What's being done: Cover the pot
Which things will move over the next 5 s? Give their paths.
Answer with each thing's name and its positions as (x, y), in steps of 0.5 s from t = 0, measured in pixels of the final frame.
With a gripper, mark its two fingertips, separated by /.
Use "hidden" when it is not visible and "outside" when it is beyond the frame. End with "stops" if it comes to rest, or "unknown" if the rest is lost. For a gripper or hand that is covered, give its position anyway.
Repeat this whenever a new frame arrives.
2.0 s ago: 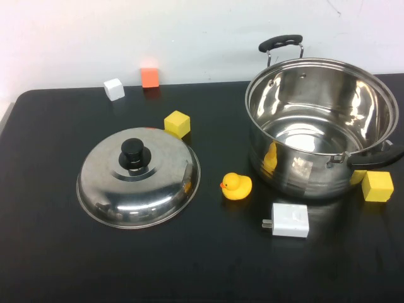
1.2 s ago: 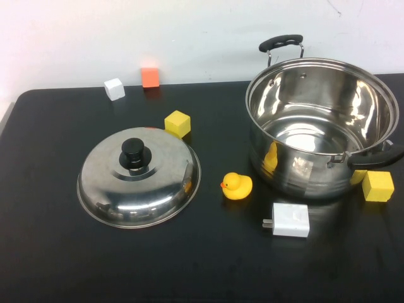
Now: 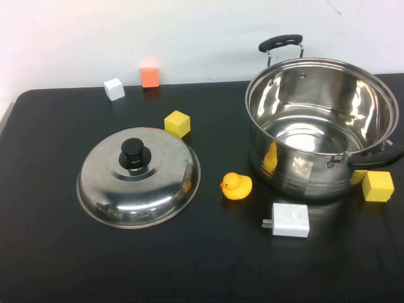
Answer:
steel lid with black knob: (139, 177) (139, 177) (139, 177) (139, 177) (139, 177) (139, 177) (136, 170) (122, 131) (202, 76) (274, 59) (298, 74)
robot's left gripper: outside outside outside outside (8, 67)/(9, 67) (105, 120)/(134, 127) (141, 141)/(166, 151) (132, 134)/(149, 140) outside (327, 21)/(350, 31) (339, 43)/(362, 50)

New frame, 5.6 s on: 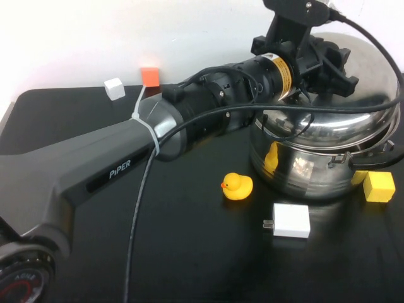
steel lid with black knob: (328, 91) (330, 105) (326, 106) (331, 107) (333, 109) (329, 108) (313, 102) stops
steel pot with black handles: (322, 126) (325, 129) (326, 130) (326, 131) (330, 133) (326, 131) (312, 126) stops
yellow cube: (377, 186) (383, 189) (383, 190) (383, 191) (386, 193) stops
robot's left gripper: (346, 48)/(368, 56) (360, 61)/(382, 70) (354, 62)/(376, 71) (360, 62)/(381, 72) (363, 67)/(383, 77) (342, 64)/(375, 78) outside outside outside (29, 140)/(29, 140) (74, 207)/(74, 207)

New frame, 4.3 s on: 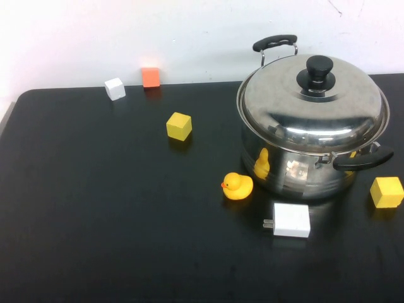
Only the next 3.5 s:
robot's left gripper: outside (73, 202)/(73, 202) (36, 206)/(36, 206) outside outside outside outside outside

